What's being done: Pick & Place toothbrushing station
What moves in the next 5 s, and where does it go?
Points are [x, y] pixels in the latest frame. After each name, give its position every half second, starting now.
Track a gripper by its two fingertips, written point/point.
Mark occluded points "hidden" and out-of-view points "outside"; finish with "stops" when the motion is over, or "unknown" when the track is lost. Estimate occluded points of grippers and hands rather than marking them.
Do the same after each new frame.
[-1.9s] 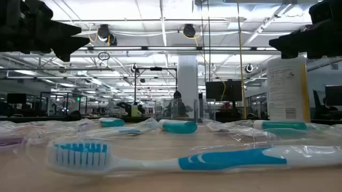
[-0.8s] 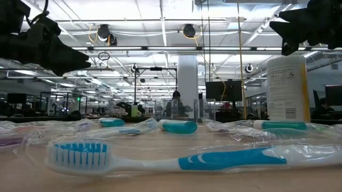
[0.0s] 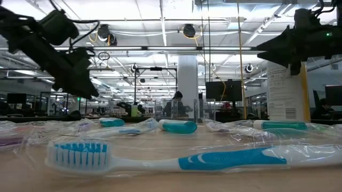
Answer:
wrapped green and white toothbrush: [80, 123] [80, 123] [81, 123] [82, 122] [89, 113] [120, 69] [146, 44] [170, 61] [172, 82] [167, 95] [164, 99]
robot's left gripper: [93, 98]/[99, 96] [90, 117]/[97, 118] [95, 122]/[102, 122] [98, 125]/[101, 125] [104, 120]/[105, 120] [140, 54]/[140, 54] [160, 28]/[160, 28] [182, 45]/[182, 45] [182, 70]/[182, 70] [175, 83]/[176, 83] [169, 85]/[175, 85]
robot's right gripper: [258, 57]/[259, 63] [248, 45]/[248, 51] [218, 36]/[220, 41] [204, 54]/[207, 59] [203, 74]/[206, 77] stops

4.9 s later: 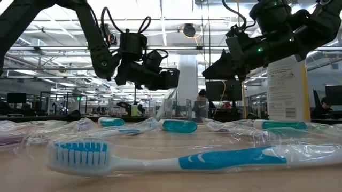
small blue mouthwash bottle: [112, 122] [112, 122] [112, 122] [112, 122] [112, 122] [112, 122] [112, 122] [114, 122] [125, 114] [140, 101] [149, 87]
robot's left gripper: [170, 84]/[176, 84] [152, 78]/[159, 79] [115, 77]/[118, 77] [94, 100]/[92, 103] [104, 111]/[97, 116] [110, 113]/[102, 119] [108, 123]/[100, 128] [106, 124]/[101, 128] [116, 119]/[111, 122] [142, 93]/[137, 99] [155, 71]/[151, 77]
robot's right gripper: [203, 75]/[206, 77] [203, 75]/[206, 78] [200, 65]/[203, 68] [199, 63]/[203, 69] [199, 63]/[203, 70] [199, 63]/[203, 70] [199, 64]/[203, 70] [199, 64]/[203, 71] [199, 62]/[203, 68] [197, 50]/[201, 60] [182, 53]/[187, 64]

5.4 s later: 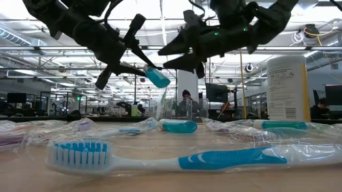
small blue mouthwash bottle: [157, 76] [157, 68] [160, 65] [164, 60] [165, 64] [166, 69] [167, 74] [173, 75] [175, 85] [174, 93] [167, 80]
robot's left gripper: [155, 68]/[150, 75] [156, 58]/[152, 65] [159, 52]/[156, 59] [162, 46]/[158, 54] [163, 44]/[157, 58] [160, 43]/[154, 60] [147, 56]/[145, 68] [127, 64]/[123, 65] [129, 68]/[123, 63] [130, 68]/[125, 63] [144, 64]/[140, 59]
robot's right gripper: [160, 56]/[165, 67] [161, 61]/[165, 72] [159, 53]/[163, 67] [160, 54]/[162, 64] [161, 57]/[162, 63] [162, 63]/[164, 69] [165, 70]/[167, 75] [171, 67]/[174, 69] [173, 85]/[177, 85] [173, 89]/[177, 90] [165, 79]/[168, 80]

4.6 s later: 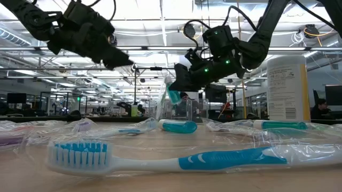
small blue mouthwash bottle: [173, 91] [166, 77] [157, 57] [153, 47] [151, 42] [150, 47] [150, 55] [149, 62] [149, 63] [149, 64] [153, 70]
robot's left gripper: [134, 61]/[129, 56] [146, 68]/[142, 63] [152, 64]/[150, 59] [154, 58]/[153, 54] [155, 56]/[153, 53] [154, 58]/[153, 56] [151, 72]/[150, 71] [150, 75]/[149, 74] [150, 75]/[149, 74] [150, 75]/[149, 75] [147, 80]/[147, 80]
robot's right gripper: [170, 88]/[173, 89] [163, 73]/[166, 74] [156, 53]/[159, 55] [153, 39]/[154, 42] [151, 40]/[152, 43] [150, 42]/[152, 46] [149, 44]/[153, 51] [149, 44]/[153, 50] [150, 46]/[152, 49] [150, 48]/[152, 51] [151, 54]/[153, 57]

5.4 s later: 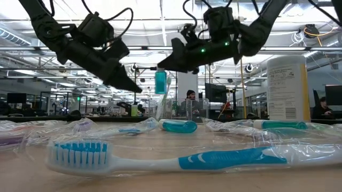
small blue mouthwash bottle: [161, 80] [176, 83] [183, 92] [185, 98] [186, 105] [188, 109] stops
robot's right gripper: [160, 66]/[163, 67] [172, 71]/[176, 71] [181, 80]/[184, 80] [183, 82]/[187, 83] [182, 91]/[186, 92] [185, 97]/[188, 97] [183, 96]/[189, 96] [176, 63]/[183, 67] [179, 48]/[184, 54] [209, 93]/[218, 98] [231, 108]/[243, 111]

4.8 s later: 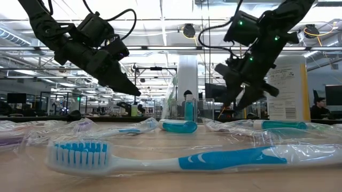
wrapped pale toothbrush: [247, 124] [247, 124] [247, 124] [247, 124] [250, 125] [240, 106] [215, 62] [204, 67] [202, 76] [202, 74] [203, 78]
small teal mouthwash bottle: [281, 125] [281, 125] [281, 125] [281, 125] [301, 127] [306, 127] stops
robot's right gripper: [227, 106]/[239, 110] [243, 119]/[257, 122] [236, 119]/[249, 124] [241, 123]/[248, 126] [242, 123]/[243, 124] [231, 99]/[231, 99] [205, 45]/[205, 45] [196, 49]/[196, 49] [196, 70]/[196, 70] [197, 51]/[197, 51] [197, 70]/[197, 70]

